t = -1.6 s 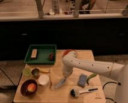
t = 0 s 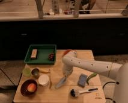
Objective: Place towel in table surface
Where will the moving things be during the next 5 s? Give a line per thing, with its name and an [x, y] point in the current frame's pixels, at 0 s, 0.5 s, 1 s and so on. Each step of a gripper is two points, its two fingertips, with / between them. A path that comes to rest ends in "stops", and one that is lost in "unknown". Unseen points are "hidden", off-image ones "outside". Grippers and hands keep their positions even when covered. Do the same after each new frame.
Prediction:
robot's right gripper: [66, 78]/[65, 77] [66, 78]/[64, 77] [69, 80]/[61, 76] [72, 80]/[60, 74] stops

